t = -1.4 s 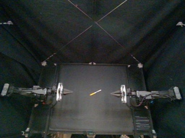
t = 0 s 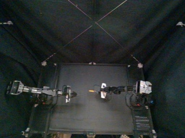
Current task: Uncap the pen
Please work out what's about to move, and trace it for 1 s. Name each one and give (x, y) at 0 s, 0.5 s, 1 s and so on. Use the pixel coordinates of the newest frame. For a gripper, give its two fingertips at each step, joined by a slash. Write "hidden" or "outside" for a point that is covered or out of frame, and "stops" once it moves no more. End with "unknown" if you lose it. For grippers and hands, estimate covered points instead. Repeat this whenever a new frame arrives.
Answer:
white pen with orange cap: (95, 92) (92, 93) (91, 94)
left gripper: (78, 95)/(78, 95) (86, 91)/(86, 97) (88, 93)/(88, 95)
right gripper: (96, 92)/(96, 91) (93, 94)/(93, 93) (92, 95)/(92, 93)

